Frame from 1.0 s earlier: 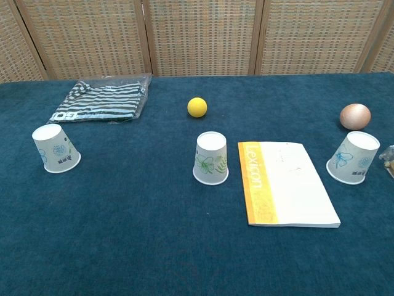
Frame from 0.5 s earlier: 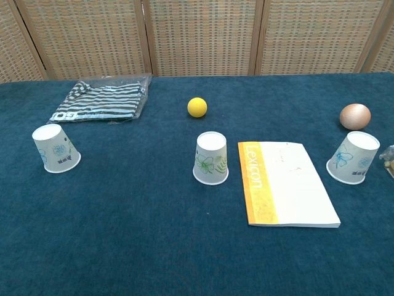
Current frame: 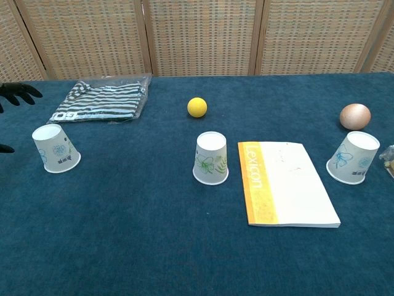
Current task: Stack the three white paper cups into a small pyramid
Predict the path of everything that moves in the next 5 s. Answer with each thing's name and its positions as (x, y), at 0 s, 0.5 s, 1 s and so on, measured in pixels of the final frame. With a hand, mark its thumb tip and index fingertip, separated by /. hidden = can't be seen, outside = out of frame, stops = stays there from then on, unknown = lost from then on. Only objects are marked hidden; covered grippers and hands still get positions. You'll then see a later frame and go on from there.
white paper cup with blue flowers: (56, 149) (56, 148) (61, 144) (116, 137) (175, 156) (179, 157) stops
white paper cup with blue flowers: (353, 158) (353, 158) (353, 158) (353, 158) (353, 158) (353, 158) (353, 158) (353, 158) (353, 158) (352, 158) (340, 144)
left robot hand: (14, 150)/(42, 96) (45, 154)/(64, 120) (52, 147)/(63, 121) (105, 141)/(119, 112) (169, 159)/(180, 129) (150, 153)/(173, 106) (51, 109)/(73, 37) outside outside outside outside
right robot hand: outside outside outside outside outside outside outside outside (388, 141)/(349, 100) (363, 152)/(342, 126) (342, 142)/(328, 124)

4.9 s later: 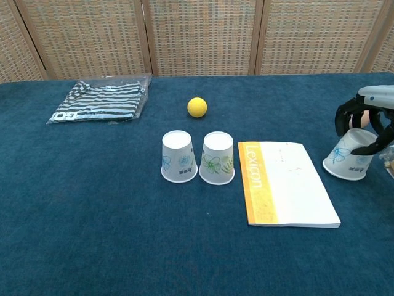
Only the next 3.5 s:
white paper cup with blue flowers: (350, 155) (299, 102) (222, 90) (193, 112) (195, 119) (194, 121) stops
right robot hand: (352, 152)/(339, 135) (301, 100)/(286, 80) (219, 88)/(203, 69) (183, 113)/(171, 95) (185, 120)/(172, 103) (198, 127)/(162, 91) (244, 112)/(193, 62) outside

